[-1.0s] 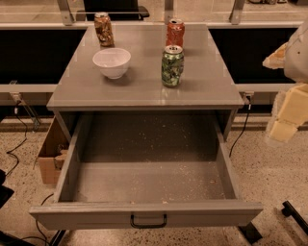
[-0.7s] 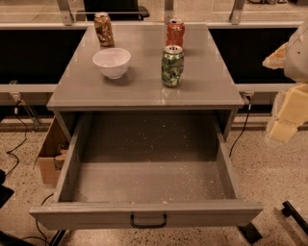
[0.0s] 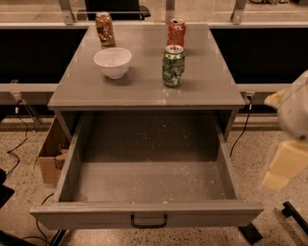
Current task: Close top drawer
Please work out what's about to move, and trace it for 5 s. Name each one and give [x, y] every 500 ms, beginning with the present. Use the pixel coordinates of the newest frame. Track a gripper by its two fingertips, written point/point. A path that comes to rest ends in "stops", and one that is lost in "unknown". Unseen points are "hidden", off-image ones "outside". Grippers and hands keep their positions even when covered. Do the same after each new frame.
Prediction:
gray drawer with black handle: [147, 169] [147, 169] [147, 169] [147, 169] [147, 169] [147, 169] [147, 169] [147, 156] [147, 149] [147, 141] [147, 136]
white robot gripper with yellow fingers: [265, 101]/[268, 189] [240, 159]/[236, 213] [217, 222]/[215, 232] [213, 231]/[213, 237] [210, 239]/[211, 242] [207, 244]/[210, 244] outside [195, 237]/[201, 240] [196, 214]/[203, 220] [197, 213]/[205, 218] [197, 201]/[205, 206]

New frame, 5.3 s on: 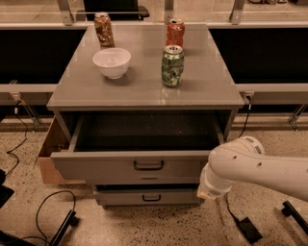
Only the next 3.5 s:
gray drawer with black handle: [147, 133] [147, 129] [147, 124] [147, 116] stops
white robot gripper with yellow fingers: [198, 194]/[205, 198] [199, 184]/[205, 188] [199, 173]/[206, 177] [199, 166]/[206, 170] [198, 155]/[205, 159] [196, 165]/[204, 169] [203, 173]/[210, 177] [221, 171]/[227, 176]

